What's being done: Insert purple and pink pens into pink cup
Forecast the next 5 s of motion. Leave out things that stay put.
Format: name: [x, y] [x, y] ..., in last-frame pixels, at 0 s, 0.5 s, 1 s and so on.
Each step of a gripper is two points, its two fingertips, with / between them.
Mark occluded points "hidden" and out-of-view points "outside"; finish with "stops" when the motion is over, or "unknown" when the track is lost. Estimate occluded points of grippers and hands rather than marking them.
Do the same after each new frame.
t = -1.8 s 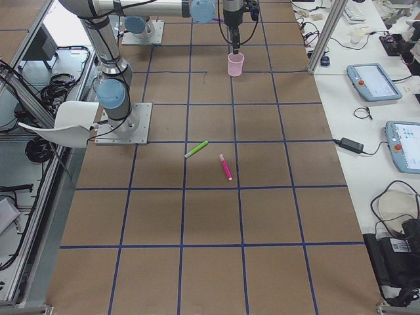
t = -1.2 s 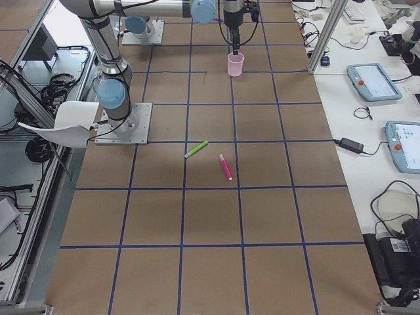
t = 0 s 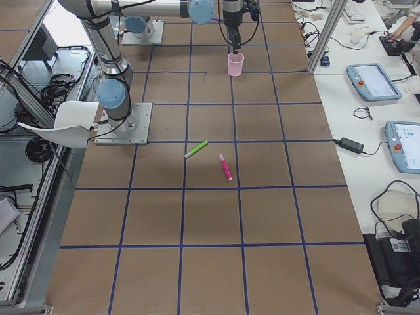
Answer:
robot's left gripper: outside outside outside outside outside outside/[212, 2] [216, 3]/[211, 9] [216, 9]/[210, 15] [215, 13]/[210, 19] [214, 16]/[209, 21] [213, 18]/[209, 21]
robot's right gripper: [231, 40]/[235, 54] [217, 55]/[231, 65] [218, 92]/[236, 102] [222, 134]/[243, 140] [221, 163]/[241, 163] [221, 167]/[240, 163] [220, 170]/[237, 166] [220, 170]/[236, 167] [223, 170]/[234, 168] [226, 169]/[231, 168] [227, 169]/[231, 168]

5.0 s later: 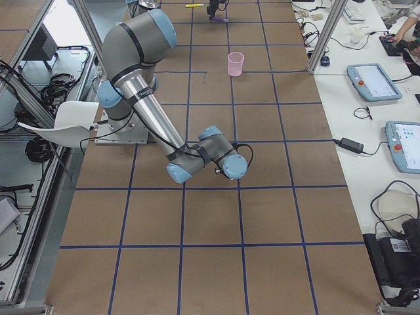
pink pen: hidden hidden [251, 79] [248, 73] [243, 62] [239, 56] [237, 60] [235, 64] stops
purple pen: [219, 19] [223, 12] [226, 5] hidden hidden hidden hidden [241, 3] hidden hidden hidden
robot's left gripper: [213, 18]/[210, 21] [213, 17]/[212, 19] [220, 4]/[219, 6] outside outside outside outside outside outside/[236, 1] [238, 6]/[236, 7] [233, 22]/[230, 22]
robot's right gripper: [228, 168]/[232, 167] [239, 145]/[243, 144] [247, 101]/[251, 100] [246, 64]/[249, 63] [240, 53]/[244, 52] [238, 55]/[241, 54] [235, 56]/[238, 55] [232, 55]/[244, 50] [239, 51]/[252, 48] [243, 56]/[257, 56] [240, 53]/[254, 58]

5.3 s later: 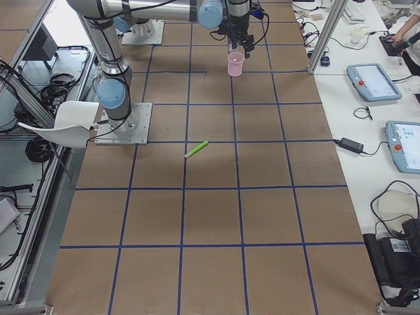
purple pen: [230, 44] [231, 49] [233, 54] [234, 57] stops
robot's left gripper: [231, 29]/[229, 30] [236, 34]/[233, 34] [237, 40]/[234, 40] [235, 41]/[232, 41] [237, 42]/[228, 42] [240, 36]/[227, 38] [245, 22]/[230, 25] outside/[238, 8] outside/[234, 4] outside outside
robot's right gripper: [236, 49]/[247, 57] [230, 45]/[233, 57] [229, 41]/[230, 54] stops

